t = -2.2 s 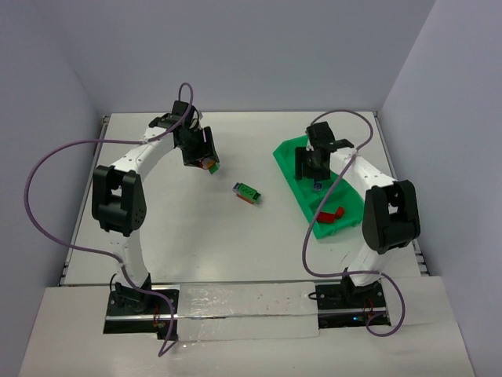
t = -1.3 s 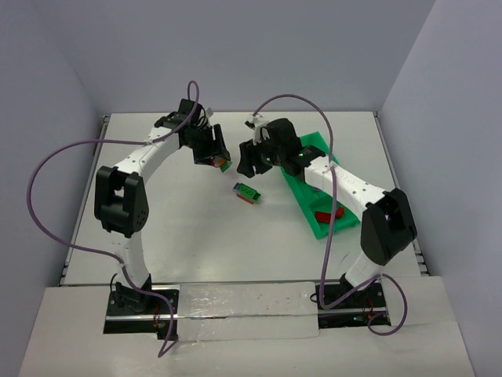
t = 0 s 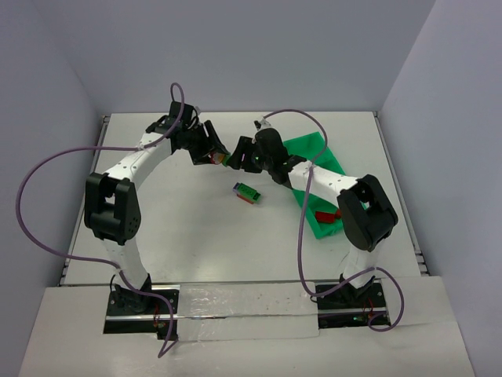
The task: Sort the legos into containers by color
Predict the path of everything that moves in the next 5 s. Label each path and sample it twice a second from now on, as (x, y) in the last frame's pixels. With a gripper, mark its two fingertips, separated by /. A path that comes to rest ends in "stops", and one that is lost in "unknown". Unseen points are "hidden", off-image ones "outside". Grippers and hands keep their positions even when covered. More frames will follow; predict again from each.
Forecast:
red rounded lego with flower print: (217, 157) (216, 157) (215, 157) (217, 156) (220, 156) (220, 156) (220, 155) (226, 155) (272, 169) (320, 201) (327, 206)
green square lego: (226, 160) (225, 161) (225, 160) (236, 158) (267, 156) (290, 154) (293, 157) (293, 163) (293, 163) hidden hidden
robot's left gripper: (214, 161)/(227, 153) (213, 161)/(226, 153) (213, 160)/(226, 152) (214, 161)/(227, 155) (217, 160)/(229, 154) (216, 160)/(229, 154) (216, 160)/(229, 154) (219, 156)/(232, 151) (266, 171)/(280, 170) (314, 203)/(328, 206) (321, 205)/(336, 209)
robot's right gripper: (227, 162)/(240, 164) (222, 158)/(231, 160) (224, 160)/(226, 160) (228, 162)/(231, 162) (269, 155)/(272, 156) (287, 150)/(290, 151) (287, 145)/(298, 151) (287, 137)/(300, 142) (308, 143)/(323, 148) (343, 155)/(361, 165) (361, 164)/(378, 175)

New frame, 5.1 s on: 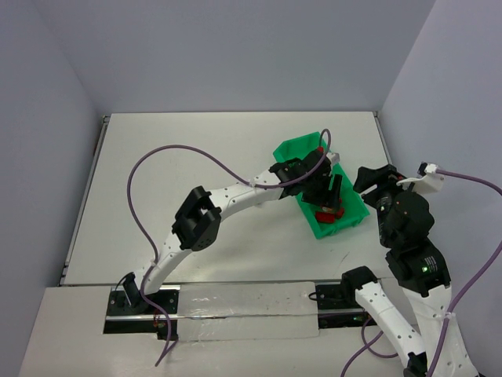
red rounded lego with flower print: (329, 207) (337, 214) stops
long green lego: hidden hidden (247, 191) (247, 191) (247, 191) (247, 191) (248, 189) (248, 183) (250, 177) (249, 172) (245, 168)
small green lego: hidden (256, 197) (256, 197) (256, 197) (256, 197) (256, 197) (256, 196) (254, 192) (255, 187) (253, 183) (247, 180)
small green lego: hidden hidden (246, 194) (246, 194) (246, 194) (246, 194) (247, 193) (246, 187) (247, 180) (245, 174) (240, 171)
long red lego: hidden (246, 199) (246, 199) (246, 199) (246, 199) (246, 199) (246, 197) (244, 191) (243, 184) (240, 178) (234, 175)
lavender lego: hidden hidden (238, 188) (238, 188) (238, 188) (238, 188) (238, 187) (239, 180) (240, 172) (238, 165) (233, 161)
robot's left gripper: (321, 204)/(340, 209) (316, 195)/(339, 201) (235, 174)/(257, 170) (207, 169)/(229, 160) (203, 173)/(226, 165) (196, 174)/(219, 165) (194, 172)/(216, 164) (193, 172)/(215, 164) (192, 171)/(210, 162) (213, 178)/(222, 173) (219, 174)/(224, 170)
robot's right gripper: (362, 166)/(379, 177) (357, 166)/(376, 177) (303, 163)/(318, 164) (258, 180)/(274, 173) (253, 192)/(265, 183) (244, 194)/(255, 182) (246, 195)/(254, 186) (246, 188)/(252, 183) (253, 177)/(259, 175) (250, 169)/(255, 168) (244, 169)/(247, 169)

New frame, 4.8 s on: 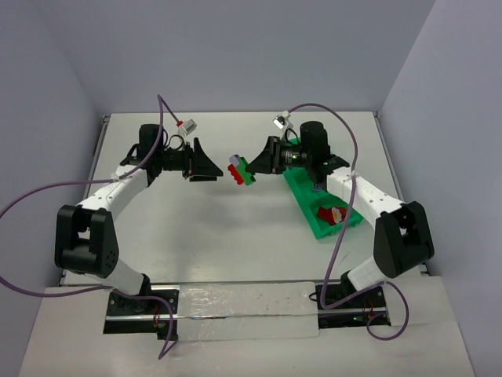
long green lego: (246, 168) (244, 169) (244, 169) (244, 167) (282, 146) (299, 147) (303, 159) hidden hidden (303, 159) (303, 159)
small green lego: (249, 180) (246, 181) (246, 181) (246, 189) (247, 182) (247, 180) (246, 180) (247, 177) (247, 173) (249, 170) (250, 169)
small green lego: (242, 170) (239, 171) (239, 172) (239, 179) (241, 172) (241, 170) (240, 169) (241, 166) (242, 164) (243, 160) (244, 159)
long red lego: (235, 174) (233, 175) (233, 176) (233, 184) (234, 177) (234, 175) (234, 173) (234, 171) (235, 168) (237, 165) (238, 165)
lavender lego: (235, 160) (231, 161) (231, 162) (232, 169) (233, 162) (233, 160) (233, 158) (234, 156) (234, 153) (236, 150) (238, 149)
robot's left gripper: (217, 177)/(223, 173) (228, 176)/(232, 173) (234, 168)/(235, 166) (233, 177)/(234, 176) (233, 172)/(235, 170) (232, 167)/(235, 165) (232, 167)/(235, 165) (233, 165)/(236, 163) (234, 160)/(236, 159) (234, 154)/(236, 154) (238, 156)/(240, 156)
robot's right gripper: (246, 168)/(250, 168) (243, 168)/(246, 168) (242, 169)/(245, 169) (246, 167)/(249, 168) (280, 147)/(288, 150) (302, 147)/(310, 150) (294, 141)/(307, 144) (260, 162)/(266, 158) (254, 171)/(257, 169) (250, 171)/(253, 169) (248, 172)/(249, 171)

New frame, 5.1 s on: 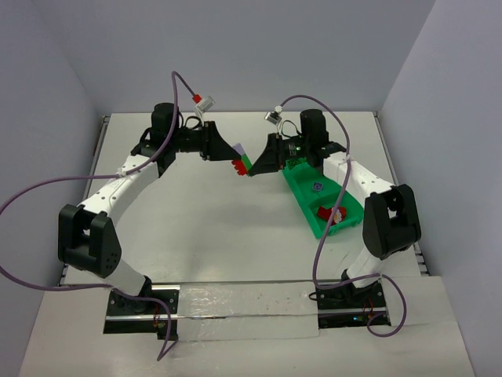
small green lego: (250, 170) (258, 164) (280, 153) (299, 145) (300, 154) stops
small green lego: (245, 159) (244, 161) (244, 160) (244, 158) (245, 156) (246, 156) (246, 157) (246, 157) (246, 158) (253, 154) (273, 148)
robot's right gripper: (248, 172)/(249, 171) (256, 167)/(259, 166) (286, 152)/(295, 153) (297, 141)/(311, 145) (277, 139)/(288, 139) (249, 148)/(253, 145) (246, 149)/(247, 147) (243, 155)/(244, 153) (243, 157)/(243, 156) (249, 156)/(250, 156) (276, 145)/(283, 147)

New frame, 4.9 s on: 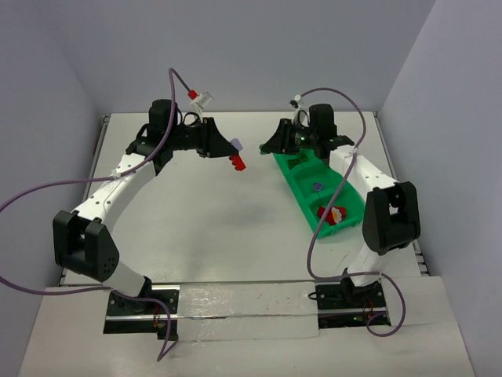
small green lego: (264, 148) (307, 148) (306, 153) (306, 153) (306, 153) (306, 153) hidden hidden hidden hidden hidden
lavender lego: (236, 145) (236, 145) (237, 145) (240, 144) (242, 139) (242, 139) (243, 139) (243, 139) (244, 143) (245, 148) (246, 150)
robot's left gripper: (235, 151)/(238, 151) (234, 151)/(238, 151) (235, 151)/(239, 151) (238, 150)/(242, 150) (241, 145)/(244, 145) (241, 144)/(245, 145) (241, 145)/(244, 145) (242, 145)/(245, 146) (238, 141)/(248, 143) (237, 140)/(247, 142) (242, 146)/(248, 146)
robot's right gripper: (263, 149)/(268, 149) (306, 146)/(314, 148) (302, 143)/(315, 146) (267, 143)/(273, 141) (255, 159)/(258, 156) (244, 157)/(245, 155) (242, 157)/(242, 155) (240, 159)/(240, 158) (240, 161)/(240, 161) (241, 167)/(242, 166) (242, 169)/(243, 168)

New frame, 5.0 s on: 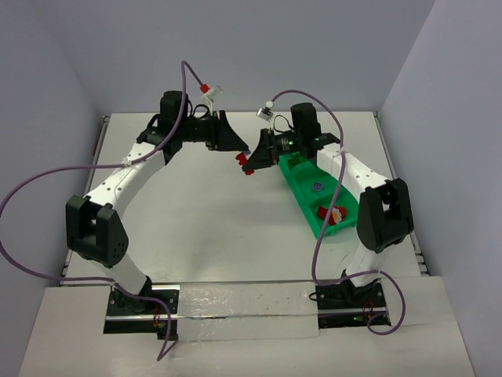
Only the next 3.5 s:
long red lego: (245, 163) (247, 163) (256, 165) (294, 174) hidden hidden (341, 207) (341, 207)
lavender lego: (246, 150) (248, 150) (249, 146) (240, 129) (260, 140) (281, 153) (297, 166) (306, 182)
robot's left gripper: (242, 146)/(248, 147) (245, 149)/(248, 149) (248, 147)/(251, 146) (235, 127)/(239, 125) (255, 136)/(260, 135) (273, 151)/(278, 150) (302, 162)/(308, 162) (306, 164)/(323, 165)
robot's right gripper: (242, 169)/(243, 168) (243, 169)/(244, 168) (249, 169)/(252, 166) (285, 183)/(293, 182) (344, 188)/(353, 194) (339, 194)/(356, 207) (346, 183)/(365, 197) (350, 179)/(370, 192)

